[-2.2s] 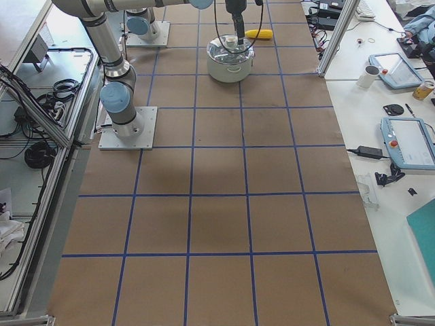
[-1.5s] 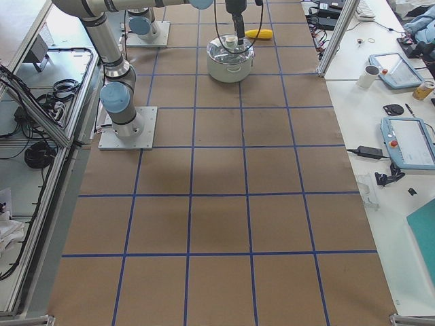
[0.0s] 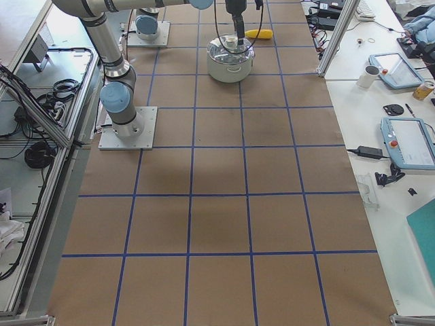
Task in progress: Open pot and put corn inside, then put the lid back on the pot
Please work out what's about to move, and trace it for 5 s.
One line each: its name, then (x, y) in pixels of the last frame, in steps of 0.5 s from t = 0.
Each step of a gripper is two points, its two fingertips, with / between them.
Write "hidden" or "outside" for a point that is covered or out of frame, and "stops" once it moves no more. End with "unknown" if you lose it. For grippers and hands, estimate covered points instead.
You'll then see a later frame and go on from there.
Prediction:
robot's left gripper: (259, 3)/(258, 9) (260, 13)/(260, 19) (261, 20)/(261, 25) (262, 25)/(262, 31) (262, 30)/(262, 35) (261, 34)/(261, 38) (261, 26)/(261, 29) (251, 6)/(251, 8) outside stops
robot's right gripper: (238, 32)/(241, 45) (238, 32)/(241, 45) (238, 32)/(241, 45) (238, 32)/(241, 45) (239, 33)/(242, 46) (239, 37)/(242, 49) (239, 38)/(242, 49) (233, 44)/(236, 54) (231, 47)/(235, 58) stops

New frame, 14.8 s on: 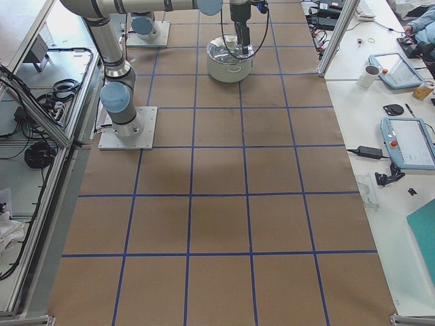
glass pot lid: (230, 48) (230, 48) (230, 48) (230, 48) (230, 48) (230, 48) (230, 48) (230, 49) (230, 49) (232, 46) (235, 38)
robot's right gripper: (241, 45)/(246, 54) (238, 36)/(243, 49) (239, 29)/(242, 44) (242, 30)/(245, 44) (238, 34)/(241, 45) (233, 34)/(236, 45) (232, 38)/(235, 48) (231, 40)/(234, 48) (230, 43)/(232, 49) (230, 42)/(232, 47) (233, 31)/(235, 36)

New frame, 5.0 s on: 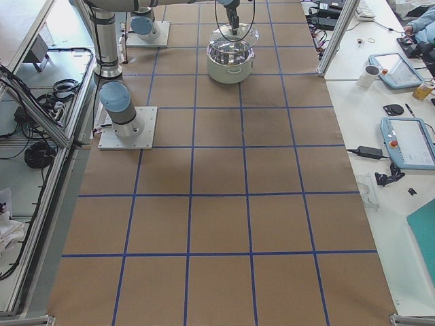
yellow corn cob: hidden hidden (228, 29) (228, 35) (229, 47) (230, 58) stops
glass pot lid: (235, 37) (243, 45) (251, 52) (255, 58) (256, 63) (257, 68) (258, 69) (258, 70) (258, 70) (258, 70) (250, 60)
robot's left gripper: outside (240, 2)/(241, 5) (232, 21)/(232, 25) (234, 41)/(234, 45) (232, 47)/(233, 51) (231, 43)/(232, 53) (241, 26)/(240, 35) outside/(253, 1) outside outside outside
robot's right gripper: (233, 31)/(235, 36) (244, 34)/(246, 39) (251, 44)/(253, 49) (255, 49)/(256, 55) (256, 53)/(258, 59) (257, 58)/(259, 64) (257, 61)/(259, 67) (257, 61)/(259, 67) (257, 61)/(259, 67) (257, 60)/(259, 66) (253, 48)/(254, 54)

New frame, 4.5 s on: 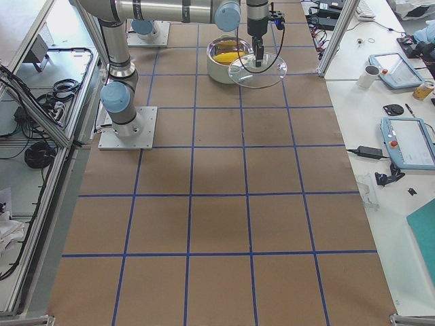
glass pot lid: (258, 70) (250, 60) (243, 50) (236, 41) (235, 42) (233, 43) (232, 44) stops
robot's right gripper: (257, 60)/(259, 66) (253, 48)/(254, 54) (243, 37)/(244, 43) (237, 32)/(237, 38) (235, 33)/(235, 40) (234, 36)/(234, 42) (233, 38)/(233, 44) (232, 38)/(231, 45) stops

